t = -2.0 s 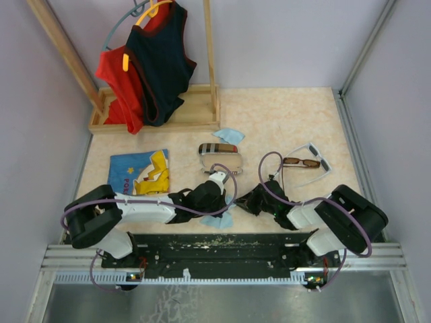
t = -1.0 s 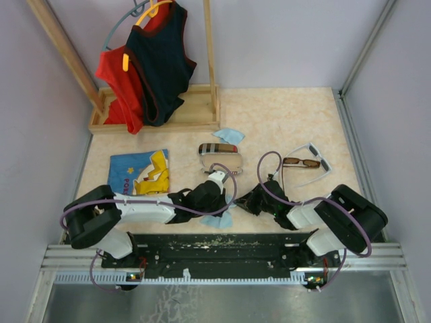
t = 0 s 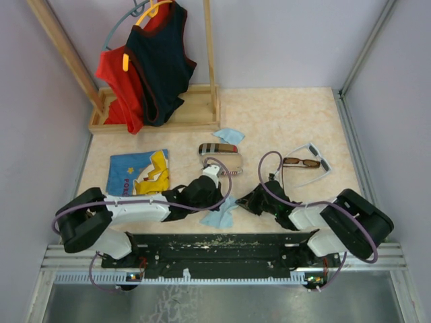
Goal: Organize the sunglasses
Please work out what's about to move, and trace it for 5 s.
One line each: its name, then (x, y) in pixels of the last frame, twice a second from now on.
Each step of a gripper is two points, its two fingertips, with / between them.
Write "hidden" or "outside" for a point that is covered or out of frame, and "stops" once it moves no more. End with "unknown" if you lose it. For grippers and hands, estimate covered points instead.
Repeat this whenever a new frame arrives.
robot's left gripper: (224, 199)/(224, 199) (222, 198)/(226, 200) (223, 203)/(229, 206) (226, 204)/(232, 207) (228, 206)/(230, 207) (229, 206)/(229, 206) (229, 204)/(229, 204) (229, 204)/(230, 205) (229, 205)/(230, 205) (228, 206)/(228, 206) (226, 206)/(226, 206)

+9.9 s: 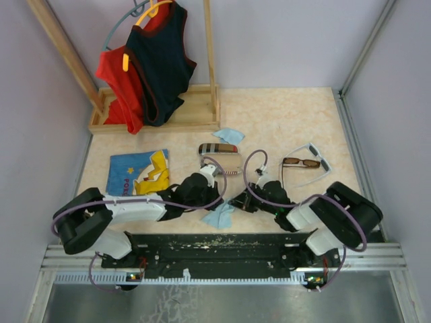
robot's left gripper: (222, 200)/(222, 200) (213, 200)/(213, 200) (213, 200)/(216, 201) (214, 194)/(221, 195) (218, 197)/(223, 198) (221, 200)/(221, 200) (218, 197)/(220, 197) (217, 197)/(221, 198) (218, 199)/(219, 199) (219, 197)/(219, 197) (215, 192)/(215, 192)
robot's right gripper: (229, 202)/(229, 202) (226, 194)/(226, 194) (240, 198)/(240, 198) stops

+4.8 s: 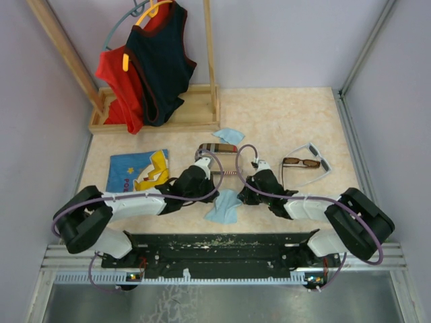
light blue cleaning cloth: (224, 207) (221, 203) (219, 198) (219, 195) (220, 196) (220, 197) (221, 199) (221, 200) stops
robot's left gripper: (218, 193)/(218, 193) (208, 184)/(208, 184) (203, 180)/(203, 180) (204, 179)/(204, 179) (203, 185)/(203, 185) (204, 186)/(204, 186) (204, 187)/(204, 187) (205, 189)/(205, 189) (205, 193)/(206, 193) (202, 193)/(206, 196) (196, 190)/(204, 193)
robot's right gripper: (238, 196)/(239, 196) (237, 191)/(238, 191) (232, 184)/(232, 184) (234, 183)/(234, 183) (232, 182)/(232, 182) (232, 186)/(232, 186) (234, 185)/(234, 184) (233, 188)/(234, 187) (235, 193)/(236, 192) (234, 200)/(237, 197) (237, 199)/(244, 195)

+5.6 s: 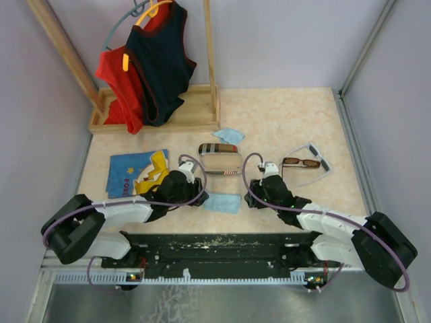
robot's left gripper: (200, 193)/(208, 195) (200, 196)/(207, 197) (205, 204)/(212, 206) (200, 210)/(209, 211) (192, 204)/(202, 205) (191, 204)/(201, 205) (191, 203)/(202, 204) (188, 199)/(199, 200) (191, 189)/(203, 189) (197, 189)/(209, 190) (199, 194)/(209, 194)
robot's right gripper: (245, 197)/(253, 196) (240, 199)/(246, 198) (240, 200)/(247, 199) (240, 200)/(247, 200) (238, 201)/(243, 201) (238, 201)/(241, 201) (239, 203)/(239, 203) (236, 208)/(237, 208) (240, 194)/(250, 195) stops

